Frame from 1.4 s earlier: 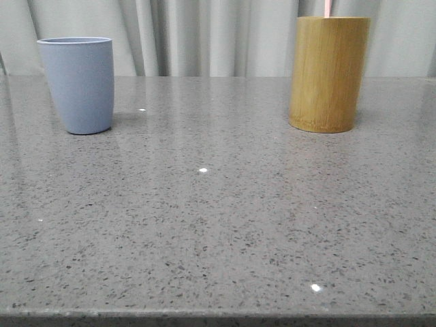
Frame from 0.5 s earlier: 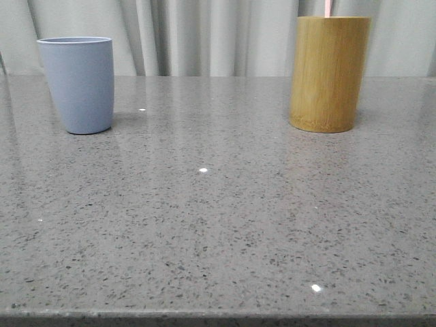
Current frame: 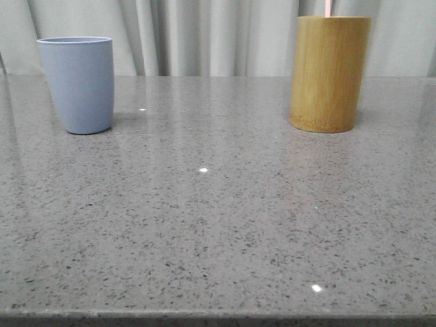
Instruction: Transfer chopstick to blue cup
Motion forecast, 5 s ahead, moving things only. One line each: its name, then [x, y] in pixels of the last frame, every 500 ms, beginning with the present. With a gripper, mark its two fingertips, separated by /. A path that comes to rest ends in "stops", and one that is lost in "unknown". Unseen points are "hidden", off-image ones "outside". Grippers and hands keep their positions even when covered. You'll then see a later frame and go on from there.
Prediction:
blue cup: [79, 85] [79, 85] [79, 85] [79, 85] [79, 85] [79, 85] [78, 85] [87, 73] [141, 27] [206, 68] [218, 76]
left gripper: outside outside outside outside outside outside [25, 51]/[75, 40] [42, 65]/[56, 60] outside [188, 48]/[200, 46] [187, 49]/[199, 46]

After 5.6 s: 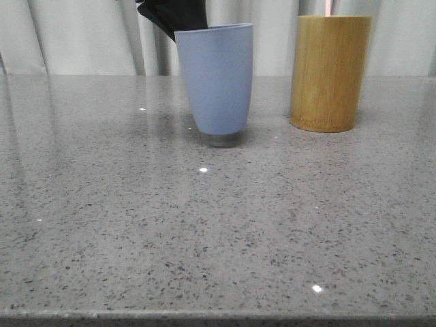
blue cup: [216, 79] [228, 94] stops
left gripper: [185, 51]/[198, 48] [198, 64]/[211, 63] [195, 66]/[214, 64] [187, 67]/[230, 64] outside outside outside outside outside outside outside

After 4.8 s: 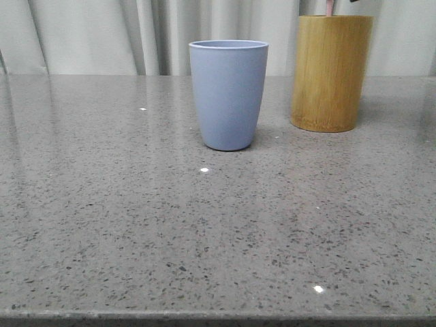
pink chopstick: [327, 27] [327, 27] [339, 14] [350, 6] hidden hidden hidden [236, 24] [225, 33] [220, 38] [221, 38]
right gripper: [328, 0]/[352, 1] [330, 0]/[342, 3] outside outside outside outside outside outside outside outside outside

